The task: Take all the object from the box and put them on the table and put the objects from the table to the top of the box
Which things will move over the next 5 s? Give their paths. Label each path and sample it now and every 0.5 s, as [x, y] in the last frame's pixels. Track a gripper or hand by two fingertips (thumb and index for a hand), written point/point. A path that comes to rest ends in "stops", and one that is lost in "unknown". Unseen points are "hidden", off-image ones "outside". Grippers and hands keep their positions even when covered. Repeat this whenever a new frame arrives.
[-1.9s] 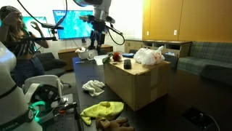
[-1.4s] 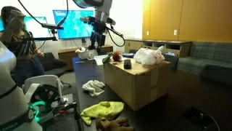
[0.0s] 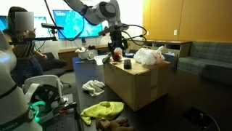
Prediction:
black rectangular eraser: [127, 64] [127, 64] [127, 64] [127, 64] [127, 64] [127, 64] [129, 64] [126, 62] [123, 66] [123, 70] [126, 73]
human hand on the left: [30, 32]/[35, 34] [32, 35]/[38, 36] [33, 35]/[39, 37] [28, 29]/[34, 31] [30, 36]/[36, 39] [28, 35]/[34, 37] [25, 31]/[31, 32] [20, 28]/[26, 32] outside outside outside
gripper: [124, 56]/[114, 57] [129, 54]/[118, 56] [137, 56]/[126, 59] [134, 58]/[123, 59] [133, 61]/[122, 61] [135, 66]/[124, 65] [134, 65]/[127, 64] [131, 63]/[125, 62] [128, 69]/[122, 67] [128, 73]/[124, 69] [131, 77]/[128, 72]

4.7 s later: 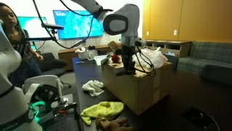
black rectangular eraser: [124, 71] [127, 73] [130, 73] [136, 71] [142, 75] [146, 119] [148, 130] stops
human hand on the left: outside outside [4, 15]/[9, 18] [8, 19]/[14, 21] [11, 23]/[18, 26] [13, 19]/[19, 22] [14, 12]/[20, 14] [28, 19]/[33, 21] [36, 26]/[42, 28] [43, 34]/[49, 36] [44, 40]/[50, 41]
human hand on the right: [41, 56]/[42, 60] [40, 56]/[42, 60] [40, 56]/[42, 60] [41, 56]/[42, 60] [41, 56]/[43, 60] [41, 56]/[43, 60] [42, 56]/[44, 59] [46, 55]/[48, 58] [48, 55]/[50, 58] [49, 56]/[51, 59] [49, 56]/[51, 60]
gripper: [129, 75]/[125, 70] [131, 78]/[129, 72] [134, 78]/[133, 72] [138, 77]/[139, 71] [146, 76]/[146, 70] [153, 75]/[153, 66] [148, 68]/[148, 59] [133, 51]/[131, 46] [133, 46]/[129, 43] [138, 49]/[135, 45] [141, 54]/[138, 50]

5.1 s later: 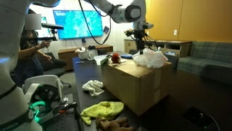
white plastic bag: [150, 59] [150, 59] [150, 58] [150, 58] [149, 57] [147, 52] [144, 47] [144, 44] [139, 42] [124, 41] [113, 47]
human hand on the left: [45, 41]/[50, 42] [46, 41]/[52, 43] [46, 39]/[51, 41] [45, 36]/[51, 38] [45, 34]/[50, 35] [46, 32]/[51, 33] [48, 30]/[51, 31] [48, 29]/[52, 29] [47, 28]/[51, 28] [44, 25]/[49, 25] [44, 28]/[49, 29]
human hand on the right: [49, 56]/[51, 60] [49, 57]/[51, 61] [49, 56]/[51, 61] [49, 56]/[50, 59] [49, 56]/[50, 58] [48, 55]/[50, 57] [48, 54]/[49, 56] [47, 53]/[49, 56] stops
gripper: [142, 54]/[139, 51] [144, 58]/[142, 55] [145, 60]/[143, 57] [144, 60]/[143, 59] [142, 56]/[142, 56] [139, 49]/[139, 49] [138, 44]/[137, 44] [142, 38]/[142, 38] [140, 36]/[140, 36] [120, 35]/[119, 35] [112, 39]/[112, 39]

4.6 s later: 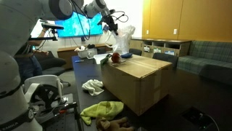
white plastic bag: [122, 41] [111, 49] [103, 56] [95, 71] [95, 74] [95, 76] stops
human hand on the left: [44, 25]/[49, 25] [44, 29]/[49, 30] [41, 32]/[45, 33] outside outside outside outside outside outside [4, 17]/[9, 19] [12, 24]/[18, 27]
human hand on the right: [46, 52]/[49, 54] [46, 52]/[48, 55] [46, 52]/[48, 55] [46, 52]/[48, 55] [46, 52]/[47, 55] [45, 52]/[47, 55] [44, 53]/[46, 56] [44, 53]/[45, 56] stops
gripper: [118, 35]/[117, 35] [111, 40]/[111, 41] [105, 48]/[104, 48] [103, 50]/[99, 50] [106, 47]/[98, 47] [110, 46]/[101, 45] [110, 46]/[101, 43] [108, 46]/[100, 43] [105, 53]/[99, 48] [102, 59]/[98, 53] [105, 60]/[102, 54]

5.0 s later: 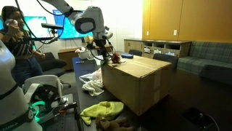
red plush radish with green leaves: [112, 59] [112, 59] [112, 59] [112, 59] [113, 59] [113, 59] [113, 59] [113, 60] [111, 61] [111, 65] [110, 73]
human hand on the left: [12, 24]/[18, 27] [16, 26]/[23, 29] [22, 30]/[28, 32] [26, 30]/[32, 32] [26, 31]/[32, 33] [26, 31]/[32, 33] [22, 28]/[28, 30] [16, 24]/[22, 27] [8, 23]/[14, 26] [2, 21]/[7, 24] outside
gripper: [105, 60]/[102, 54] [106, 58]/[103, 54] [111, 55]/[108, 52] [115, 54]/[112, 51] [118, 57]/[114, 54] [119, 59]/[115, 56] [119, 59]/[117, 58] [118, 58]/[117, 57] [115, 59]/[114, 58] [115, 65]/[115, 64] [113, 74]/[115, 72]

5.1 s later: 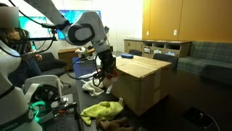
red plush radish with green leaves: [110, 75] [115, 80] [122, 88] [129, 95] [142, 121] stops
human hand on the left: outside outside outside outside [2, 15]/[6, 18] [19, 17]/[24, 20] [36, 21]/[41, 23] [41, 25]/[46, 26] [44, 29]/[49, 31] [46, 31]/[51, 33] [40, 31]/[45, 33]
human hand on the right: [40, 56]/[41, 59] [39, 56]/[41, 60] [39, 56]/[41, 60] [40, 56]/[41, 60] [40, 56]/[42, 60] [44, 55]/[45, 58] [47, 53]/[49, 56] [49, 53]/[51, 56] [50, 53]/[52, 55] [54, 52]/[55, 55] [52, 52]/[54, 55]
gripper: [112, 76]/[114, 75] [117, 81]/[119, 79] [121, 91]/[124, 89] [121, 94]/[130, 88] [118, 87]/[131, 78] [116, 66]/[124, 58] [116, 46]/[119, 43] [119, 42]/[118, 40] [118, 43]/[117, 41] [122, 43]/[120, 41] [120, 45]/[118, 44]

